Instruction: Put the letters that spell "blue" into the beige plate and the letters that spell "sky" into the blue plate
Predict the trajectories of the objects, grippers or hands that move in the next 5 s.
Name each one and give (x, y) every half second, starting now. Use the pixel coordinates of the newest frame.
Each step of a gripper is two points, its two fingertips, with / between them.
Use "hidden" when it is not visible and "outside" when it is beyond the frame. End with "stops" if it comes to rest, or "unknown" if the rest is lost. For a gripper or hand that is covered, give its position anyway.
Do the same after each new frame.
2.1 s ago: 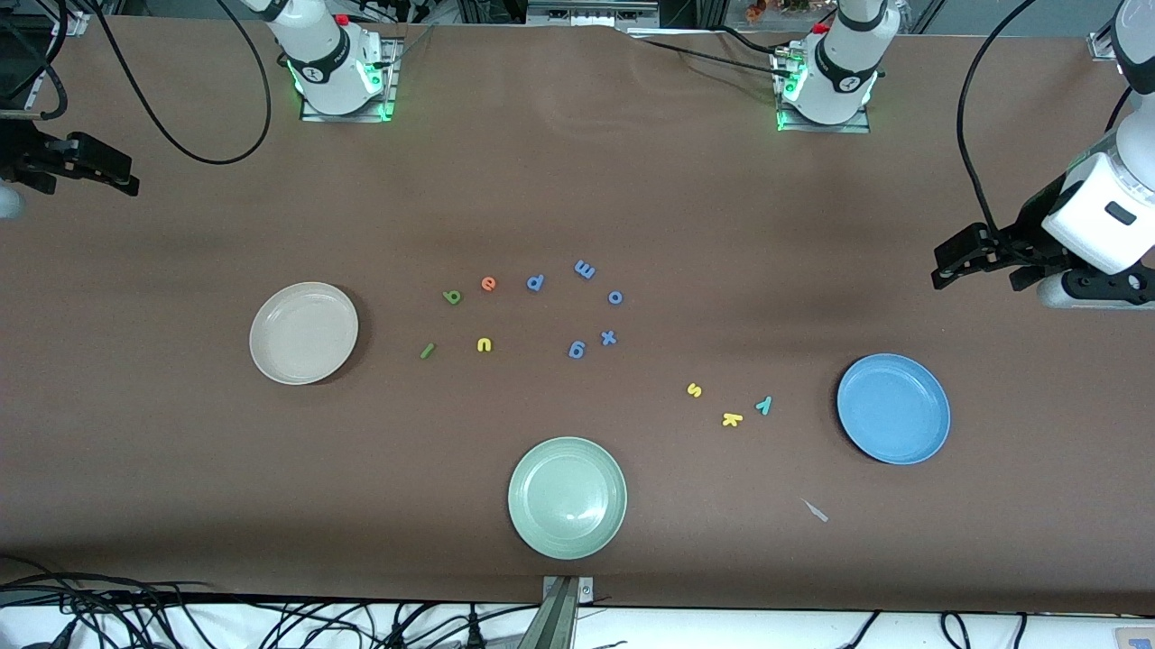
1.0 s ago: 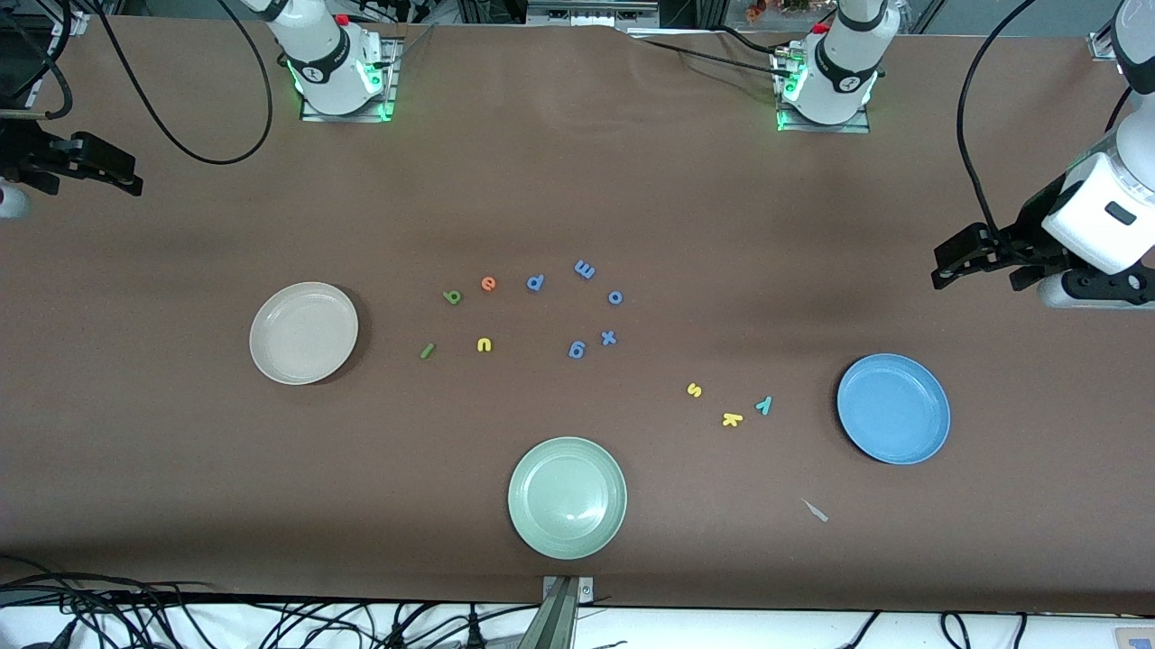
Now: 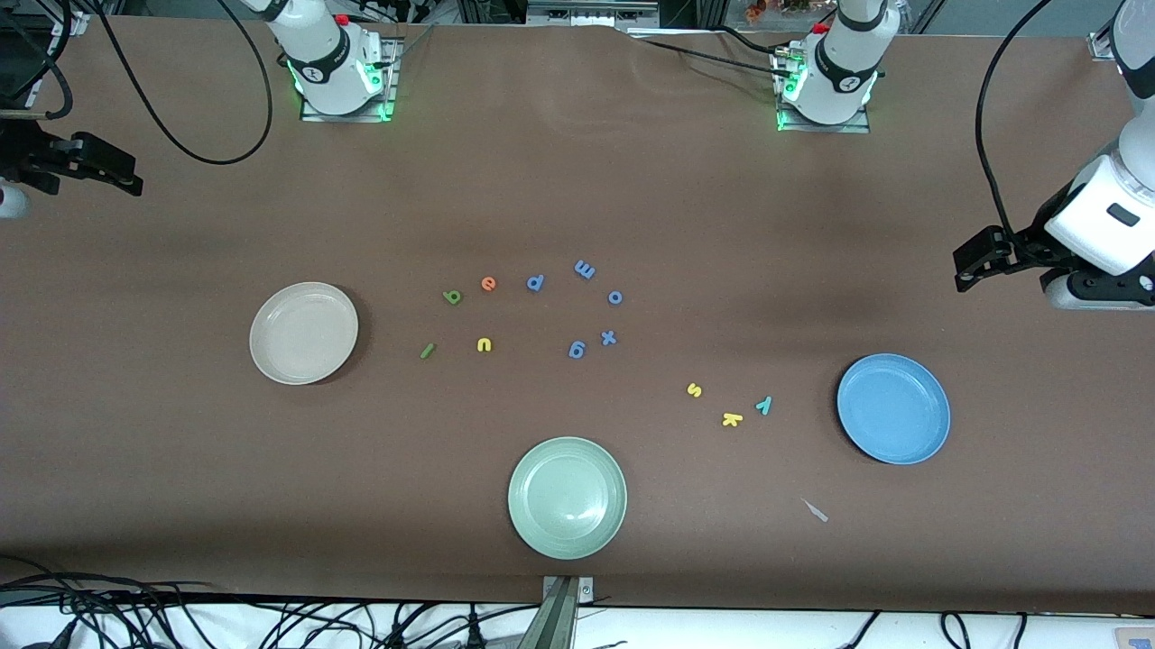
robot's left gripper: (960, 283)/(1038, 284) (964, 283)/(1042, 284) (961, 283)/(1039, 284) (961, 283)/(1039, 284) (961, 283)/(1039, 284) (961, 283)/(1039, 284) (961, 283)/(1038, 284) (960, 282)/(1037, 284) (954, 281)/(1032, 284) (940, 279)/(1018, 283) (870, 300)/(941, 310)
robot's right gripper: (61, 188)/(137, 189) (61, 188)/(137, 189) (62, 188)/(137, 189) (62, 188)/(137, 189) (62, 188)/(137, 189) (62, 188)/(137, 189) (62, 188)/(137, 189) (62, 188)/(137, 189) (62, 189)/(138, 190) (99, 224)/(169, 225) (180, 287)/(242, 284)

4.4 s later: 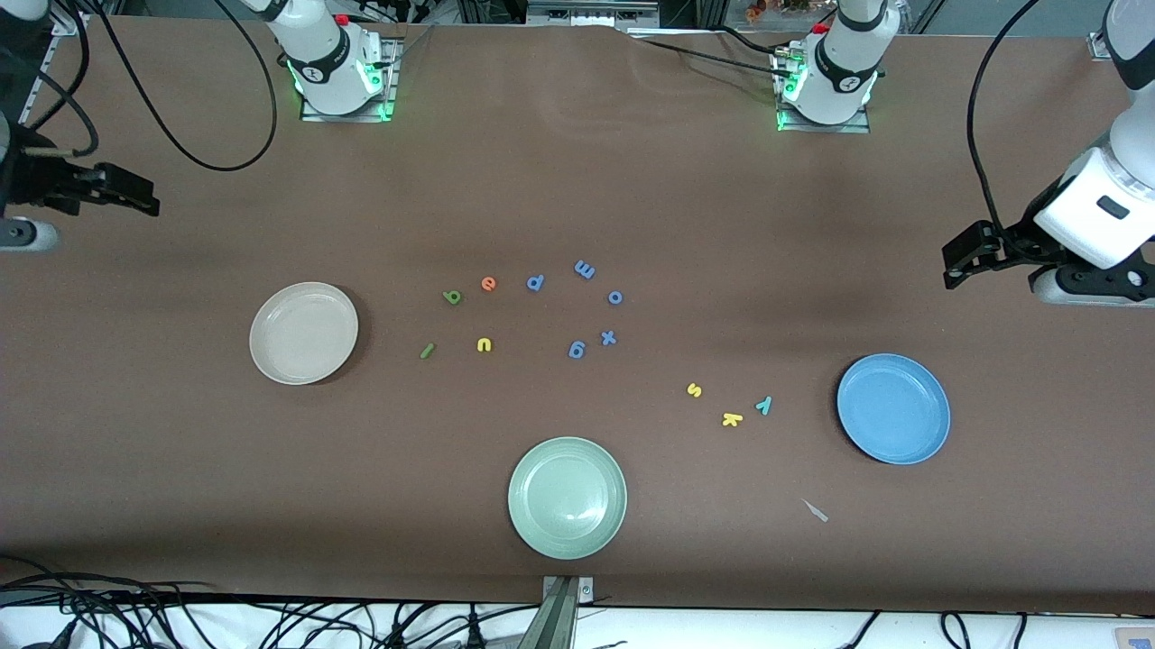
teal letter y: (763, 406) (763, 406) (763, 406) (763, 406) hidden hidden hidden hidden hidden (861, 398) hidden
robot's left gripper: (949, 280)/(1027, 284) (891, 283)/(964, 292) (827, 346)/(889, 356) (770, 370)/(822, 383) (751, 375)/(798, 390) (744, 384)/(790, 399) (744, 390)/(781, 403) (759, 398)/(769, 402) (784, 408)/(789, 410) (865, 384)/(871, 386) (850, 377)/(885, 390)
robot's right gripper: (82, 209)/(154, 209) (158, 274)/(221, 272) (188, 298)/(246, 298) (274, 315)/(325, 337) (356, 332)/(392, 368) (387, 329)/(417, 364) (402, 325)/(432, 358) (409, 327)/(438, 359) (413, 333)/(437, 356) (425, 346)/(428, 349) (416, 334)/(420, 336)

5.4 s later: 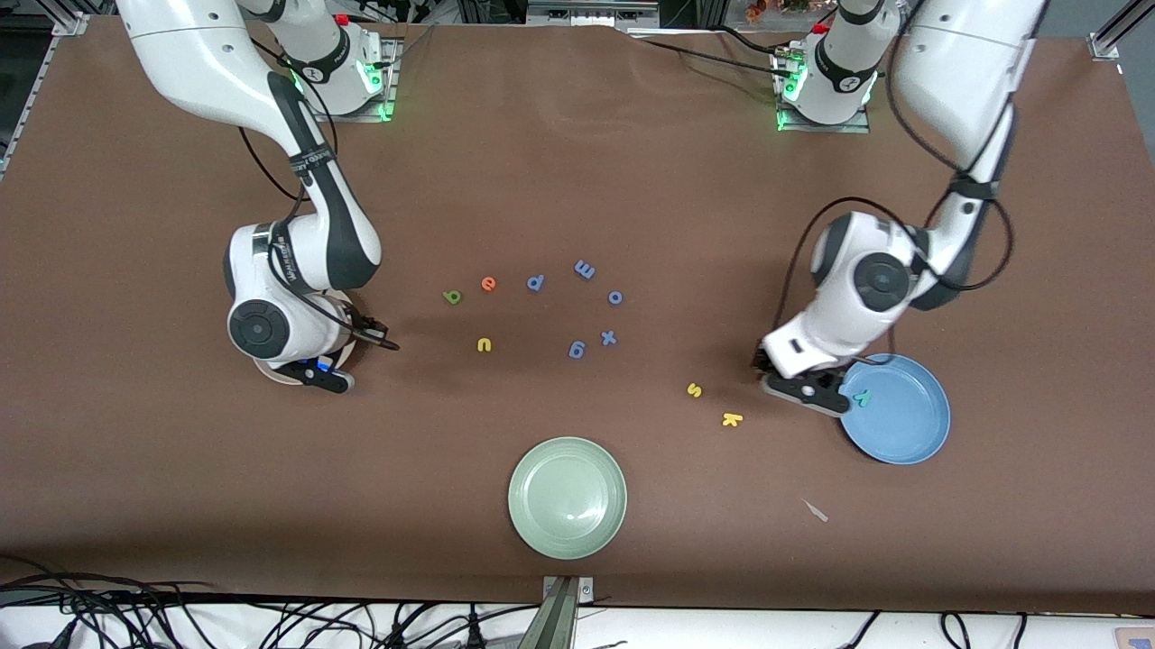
yellow letter k: (731, 420) (731, 420) hidden hidden hidden (713, 346) stops
robot's left gripper: (765, 375)/(801, 388) (720, 389)/(755, 401) (716, 412)/(751, 422) (716, 418)/(749, 428) (729, 425)/(739, 428) (723, 420)/(742, 426) (708, 336)/(743, 345) (683, 320)/(712, 321) (702, 352)/(731, 349) stops
robot's right gripper: (365, 322)/(370, 323) (302, 302)/(307, 303) (296, 299)/(323, 302) (345, 305)/(395, 305) (409, 322)/(457, 327) (442, 342)/(489, 347) (463, 342)/(508, 345) (474, 344)/(501, 346) (480, 345)/(493, 346) (478, 347)/(491, 348) (416, 333)/(429, 331)

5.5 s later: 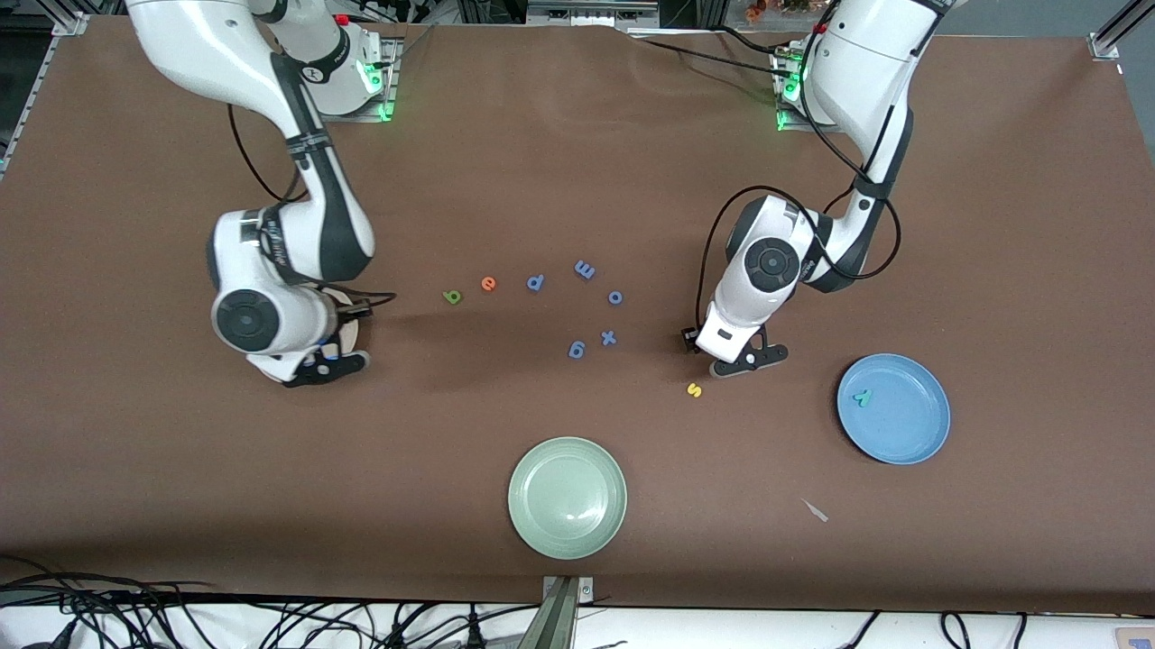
yellow letter k: hidden hidden hidden (796, 377) (857, 382) stops
robot's left gripper: (694, 347)/(721, 340) (696, 349)/(722, 342) (704, 348)/(715, 345) (753, 368)/(765, 366) (844, 377)/(857, 378) (830, 378)/(862, 382) (764, 373)/(800, 381) (698, 372)/(733, 376) (679, 384)/(714, 390) (677, 384)/(710, 391) (685, 388)/(703, 393)
robot's right gripper: (337, 318)/(351, 314) (304, 307)/(316, 304) (292, 311)/(327, 301) (331, 310)/(380, 294) (347, 272)/(397, 249) (357, 278)/(406, 254) (386, 322)/(432, 303) (389, 324)/(436, 310) (386, 308)/(434, 294) (386, 292)/(436, 277) (399, 287)/(448, 273)

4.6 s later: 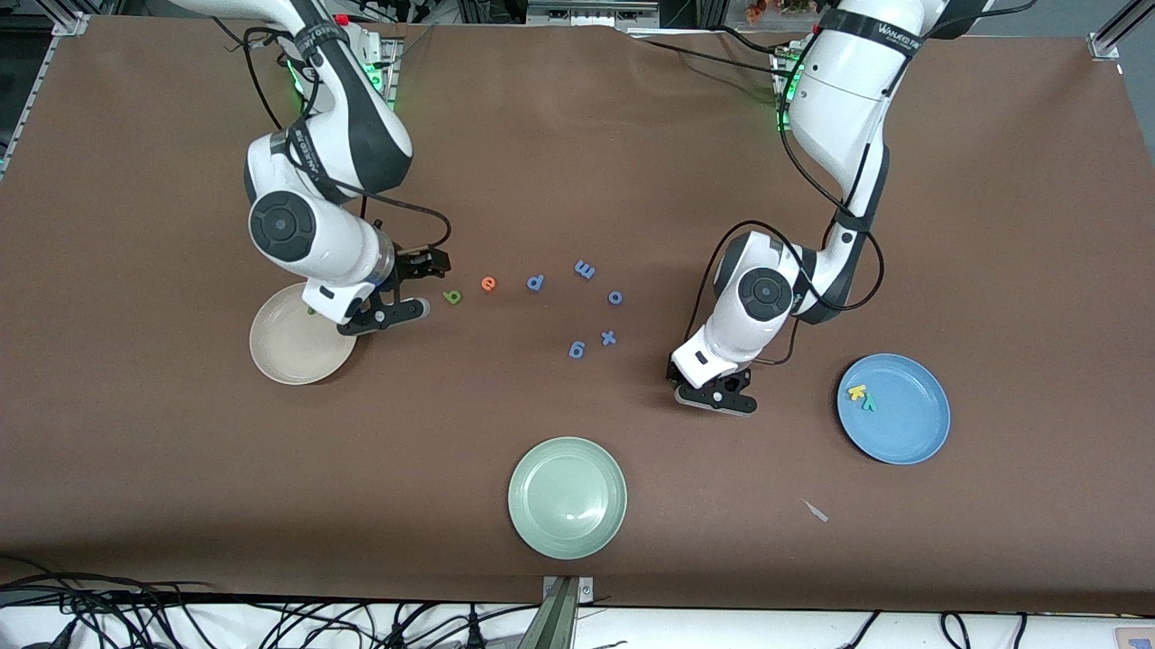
green letter b: (453, 296) (453, 296) (453, 296) (453, 296) hidden hidden hidden hidden hidden hidden (323, 319)
robot's left gripper: (677, 384)/(709, 391) (686, 390)/(700, 393) (728, 408)/(743, 411) (859, 396)/(874, 401) (854, 373)/(890, 384) (879, 333)/(935, 351) (924, 240)/(987, 260) (941, 166)/(1009, 170) (934, 183)/(1003, 183) (919, 191)/(989, 193) (945, 213)/(1022, 224)
robot's right gripper: (389, 285)/(439, 272) (407, 288)/(455, 274) (432, 282)/(475, 264) (427, 293)/(466, 269) (429, 300)/(462, 276) (435, 305)/(461, 284) (441, 307)/(462, 291) (448, 307)/(457, 299) (393, 316)/(404, 307) (308, 321)/(320, 313) (299, 323)/(329, 307)

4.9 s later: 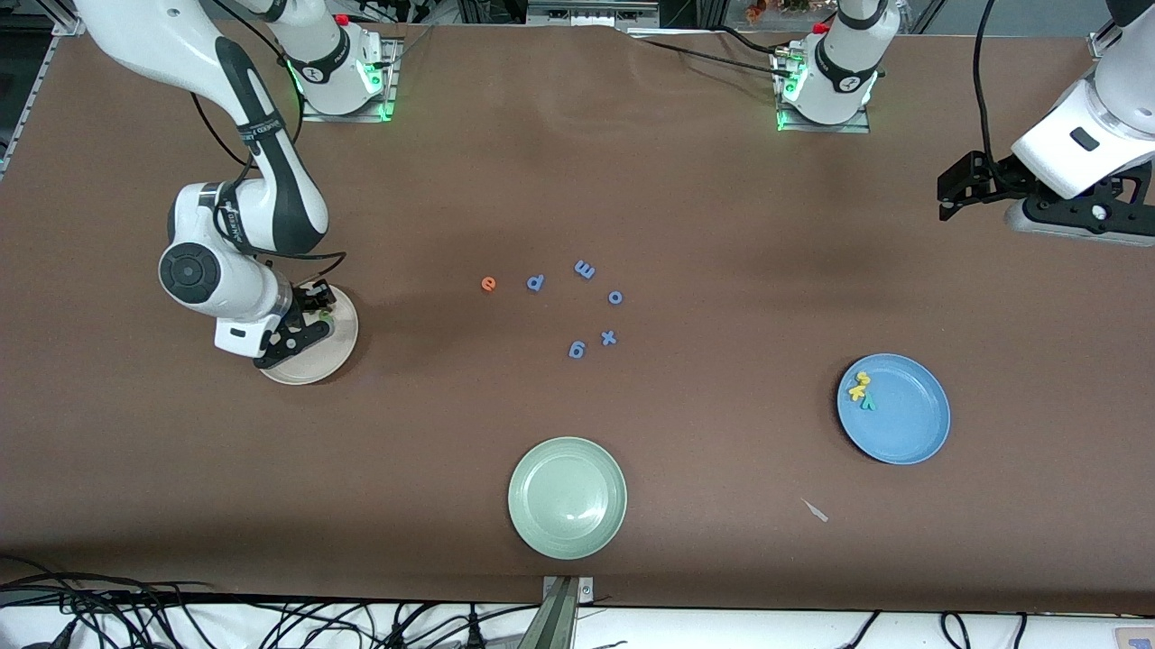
orange letter e: (487, 283) (487, 283) (487, 283) hidden (487, 283) (487, 283) (475, 285) (424, 293) (375, 301) (364, 310) (353, 319)
robot's left gripper: (944, 212)/(1021, 222) (940, 211)/(1015, 223) (938, 198)/(1011, 207) (939, 201)/(1013, 209) (937, 211)/(1011, 219) (929, 212)/(1004, 221) (925, 212)/(999, 222) (919, 214)/(993, 222) stops
robot's right gripper: (299, 323)/(325, 309) (332, 307)/(380, 294) (396, 294)/(444, 295) (456, 282)/(499, 294) (463, 279)/(504, 290) (476, 280)/(505, 287) (483, 283)/(497, 286) (461, 287)/(475, 290) (366, 300)/(381, 299) (306, 313)/(326, 311) (296, 308)/(347, 302)

